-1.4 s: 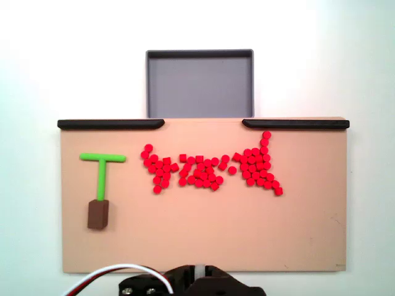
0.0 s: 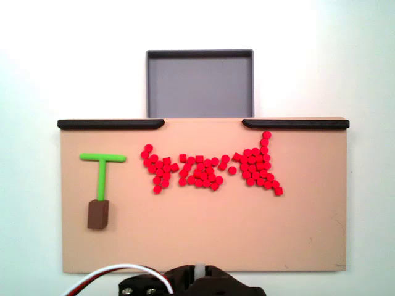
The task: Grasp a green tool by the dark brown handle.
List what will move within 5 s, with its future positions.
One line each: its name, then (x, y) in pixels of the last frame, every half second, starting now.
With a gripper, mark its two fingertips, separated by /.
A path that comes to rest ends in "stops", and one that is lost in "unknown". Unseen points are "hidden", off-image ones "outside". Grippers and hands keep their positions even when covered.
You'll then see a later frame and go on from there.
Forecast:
black robot gripper: (197, 266)/(203, 266) (200, 266)/(207, 266) (192, 267)/(198, 267) (133, 239)/(139, 239) (103, 220)/(110, 220) (81, 223)/(100, 223) (72, 225)/(105, 225) (71, 218)/(111, 220) (72, 214)/(112, 216) (71, 212)/(111, 214) (80, 212)/(113, 213)

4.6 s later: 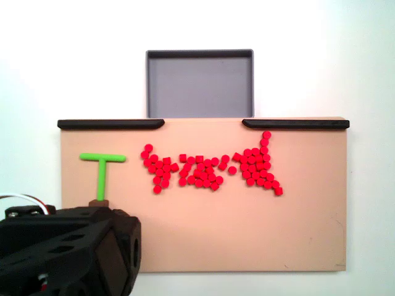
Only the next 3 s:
green T-shaped tool with brown handle: (101, 190) (104, 189) (106, 189) (110, 193) (142, 212) (206, 215) (225, 216)
black robot gripper: (70, 212)/(110, 213) (83, 212)/(113, 213) (93, 213)/(115, 213) (98, 218)/(120, 218) (132, 240)/(155, 239) (195, 242)/(220, 242) (213, 242)/(238, 244)

